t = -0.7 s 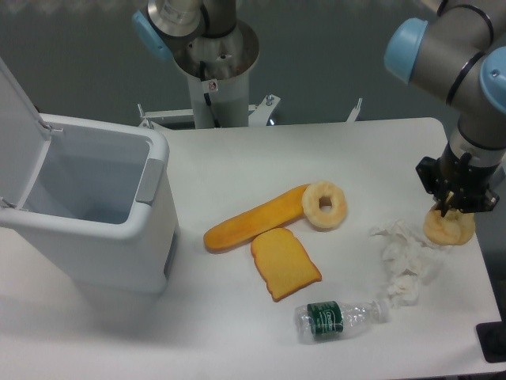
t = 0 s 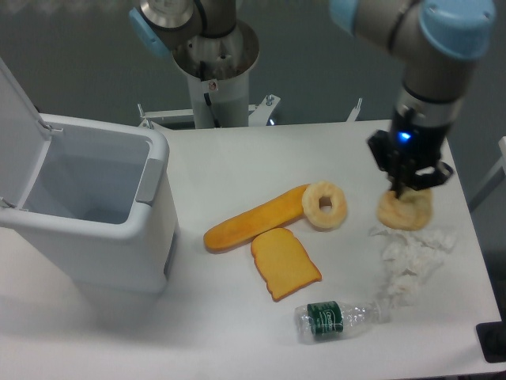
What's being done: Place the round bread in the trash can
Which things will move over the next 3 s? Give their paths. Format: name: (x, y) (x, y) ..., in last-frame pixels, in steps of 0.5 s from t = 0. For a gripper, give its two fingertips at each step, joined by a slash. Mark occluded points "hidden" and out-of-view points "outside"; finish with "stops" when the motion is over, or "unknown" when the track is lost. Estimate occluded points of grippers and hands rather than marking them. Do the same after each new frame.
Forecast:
round bread bun: (405, 209) (311, 187) (215, 178) (119, 168) (66, 163) hidden hidden
gripper: (401, 196)/(401, 196) (300, 170)/(300, 170) (174, 155)/(174, 155) (82, 139)/(79, 136) (87, 149)/(52, 113) (187, 158)/(142, 130) (339, 171)/(294, 147)

